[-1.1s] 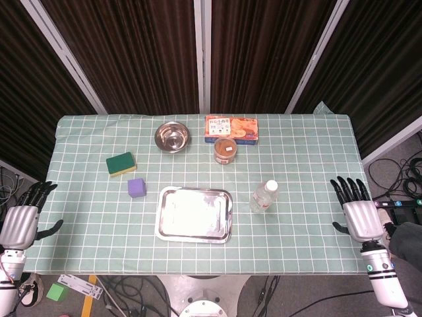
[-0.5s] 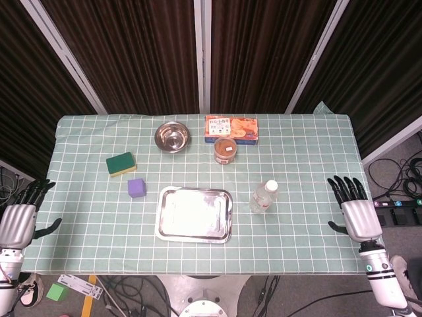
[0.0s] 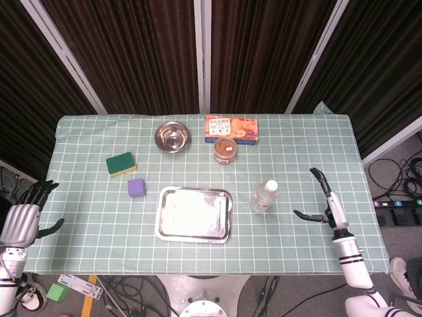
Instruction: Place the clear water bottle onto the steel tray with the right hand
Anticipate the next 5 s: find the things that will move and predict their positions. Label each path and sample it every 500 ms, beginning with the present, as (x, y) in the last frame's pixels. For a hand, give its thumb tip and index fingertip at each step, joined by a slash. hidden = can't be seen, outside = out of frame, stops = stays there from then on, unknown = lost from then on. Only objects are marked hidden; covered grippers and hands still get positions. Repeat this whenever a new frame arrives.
clear water bottle: (263, 197) (263, 197) (262, 196) (258, 190) (251, 182) (245, 180) (245, 181) (246, 181) (241, 185) (225, 191) (205, 198)
left robot hand: (64, 219)/(59, 184) (61, 218)/(55, 183) (58, 217)/(53, 182) (59, 218)/(53, 182) (61, 220)/(55, 184) (62, 219)/(57, 183) (62, 219)/(57, 184) (63, 220)/(58, 185) (62, 219)/(57, 184) (56, 220)/(50, 184) (51, 220)/(44, 185)
right robot hand: (293, 211)/(311, 170) (267, 210)/(277, 174) (247, 209)/(251, 176) (244, 201)/(250, 181) (235, 192)/(242, 173) (229, 189)/(237, 171) (229, 190)/(237, 171) (229, 192)/(236, 172) (224, 196)/(229, 177) (212, 204)/(216, 184) (193, 213)/(195, 192)

